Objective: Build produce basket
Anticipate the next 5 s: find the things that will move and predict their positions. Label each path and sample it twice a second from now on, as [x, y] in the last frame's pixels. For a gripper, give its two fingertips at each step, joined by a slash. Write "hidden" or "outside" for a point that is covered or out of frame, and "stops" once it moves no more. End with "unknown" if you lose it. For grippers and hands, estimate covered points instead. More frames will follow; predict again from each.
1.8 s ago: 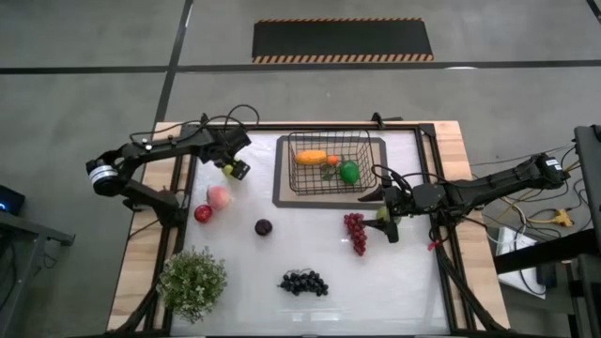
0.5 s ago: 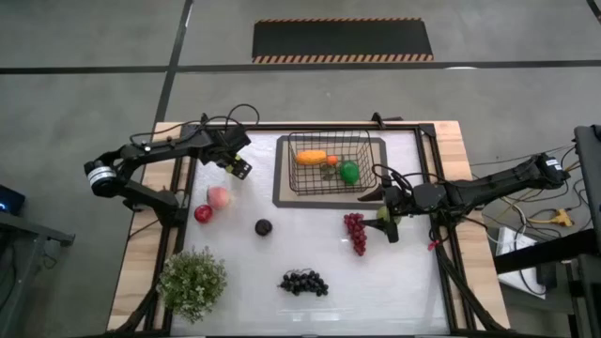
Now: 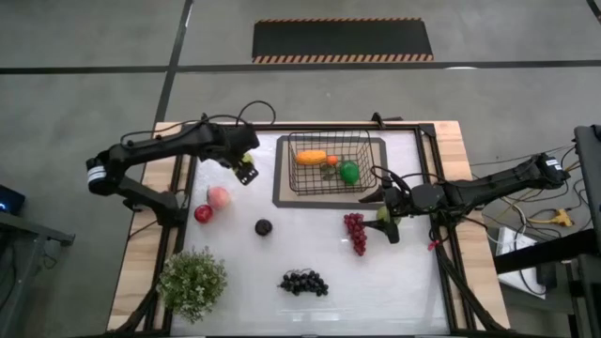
green apple: [243, 161] [277, 182] [302, 170] [318, 163] [314, 166] [308, 171] stops
robot's left gripper: [236, 155]/[247, 168] [273, 171]/[278, 189] [308, 167]/[308, 185] [313, 147]/[317, 162] [308, 156]/[312, 171] [303, 161]/[307, 176] [302, 162]/[306, 178] [302, 160]/[306, 177] [315, 154]/[318, 174] [323, 174]/[322, 199] [307, 170]/[308, 196]
robot's right gripper: [360, 223]/[359, 202] [360, 223]/[357, 201] [365, 225]/[361, 203] [368, 224]/[363, 202] [367, 225]/[363, 204] [367, 225]/[363, 204] [367, 224]/[363, 204] [367, 224]/[363, 203] [365, 222]/[362, 202] [356, 236]/[353, 218] [359, 241]/[368, 228]

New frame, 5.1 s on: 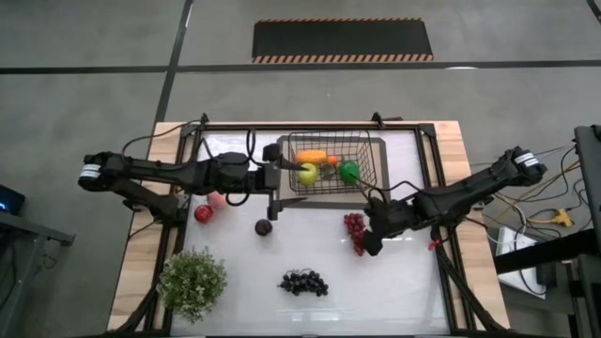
red grape bunch: [356, 232] [356, 232] hidden hidden hidden [347, 230] [339, 206] [338, 168] [340, 160] hidden hidden
robot's left gripper: [307, 170]/[307, 196] [306, 172]/[306, 198] [306, 173]/[306, 198] [306, 173]/[306, 198] [306, 173]/[305, 198] [306, 171]/[306, 197] [299, 162]/[300, 190] stops
robot's right gripper: [360, 241]/[371, 227] [354, 246]/[367, 233] [358, 244]/[363, 238] [359, 239]/[361, 237] [358, 239]/[359, 238] [349, 238]/[350, 236] [342, 204]/[343, 202] [341, 162]/[343, 160] [341, 153]/[342, 152] [343, 153]/[345, 152] [345, 152]/[350, 147]

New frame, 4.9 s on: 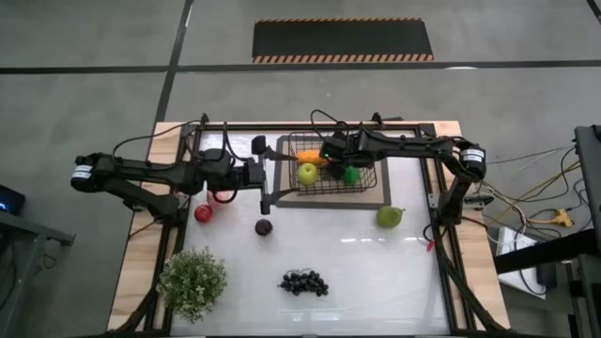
dark plum: [263, 227] [263, 227] [263, 227] [263, 227] [263, 227] [264, 227] [272, 224] [280, 222] [289, 219] [298, 217] [307, 215]
robot's left gripper: [298, 159]/[300, 186] [297, 166]/[299, 192] [294, 186]/[294, 211] [273, 207]/[274, 229] [263, 218]/[263, 238] [262, 218]/[263, 238] [263, 220]/[263, 236] [275, 218]/[274, 233] [291, 209]/[289, 226] [305, 208]/[304, 225] [311, 205]/[311, 222]
robot's right gripper: [345, 152]/[349, 148] [345, 151]/[351, 145] [345, 162]/[350, 156] [342, 187]/[345, 180] [341, 192]/[345, 185] [341, 194]/[344, 187] [341, 194]/[344, 187] [332, 204]/[334, 195] [317, 227]/[317, 206] [314, 224]/[314, 203] [311, 225]/[311, 206]

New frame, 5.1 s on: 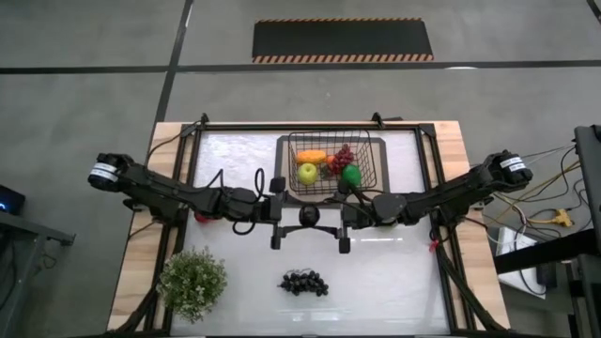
dark plum: [309, 215] [312, 209] [318, 196] [326, 171] [327, 153] [330, 150] stops
robot's left gripper: [311, 205]/[311, 222] [310, 198]/[310, 224] [300, 184]/[301, 209] [285, 172]/[288, 197] [279, 170]/[283, 195] [276, 170]/[280, 195] [275, 170]/[280, 195] [276, 170]/[280, 195] [276, 169]/[281, 194] [276, 168]/[281, 193] [285, 191]/[286, 216]
robot's right gripper: [311, 224]/[311, 206] [311, 223]/[312, 206] [316, 203]/[321, 187] [322, 173]/[332, 162] [321, 153]/[332, 147] [326, 154]/[337, 148] [325, 154]/[339, 147] [326, 151]/[339, 143] [333, 172]/[343, 160] [337, 226]/[341, 210] [341, 248]/[343, 227]

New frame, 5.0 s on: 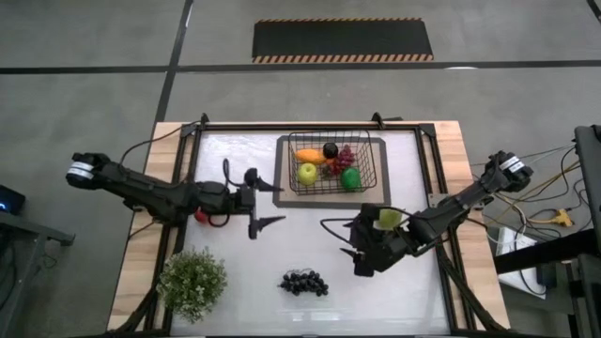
black grape bunch: [304, 283] [304, 283] [304, 283] [304, 283] [304, 283] [304, 283] [304, 283] [304, 283] [303, 280] [311, 260] [320, 211]
robot's left gripper: [285, 191]/[286, 216] [298, 226]/[296, 250] [294, 262]/[291, 285] [291, 266]/[288, 289] [296, 270]/[293, 293] [296, 274]/[294, 290] [295, 277]/[294, 285] [294, 279]/[294, 282] [299, 278]/[299, 281] [309, 258]/[309, 262] [322, 207]/[322, 207]
robot's right gripper: [341, 248]/[343, 227] [341, 265]/[340, 243] [344, 274]/[341, 253] [344, 273]/[342, 252] [344, 273]/[342, 252] [344, 273]/[342, 252] [344, 273]/[342, 253] [344, 273]/[342, 253] [344, 273]/[342, 253] [347, 271]/[344, 250] [359, 264]/[355, 244]

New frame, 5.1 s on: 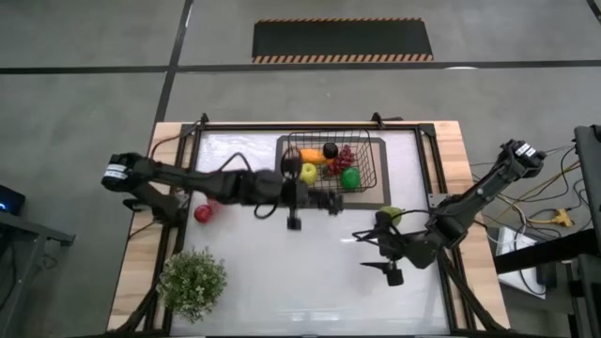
black grape bunch: [322, 200] [320, 192] [318, 183] stops
robot's left gripper: [323, 194]/[323, 194] [323, 159]/[323, 159] [320, 165]/[320, 165] [320, 167]/[320, 168] [317, 165]/[319, 173] [318, 170]/[320, 179] [322, 186]/[322, 196] stops
robot's right gripper: [361, 264]/[358, 243] [362, 259]/[359, 237] [361, 257]/[359, 236] [361, 257]/[359, 235] [360, 256]/[359, 233] [362, 247]/[366, 231] [381, 228]/[392, 220] [394, 211]/[409, 204] [389, 216]/[403, 208] [386, 219]/[397, 211] [387, 217]/[392, 213]

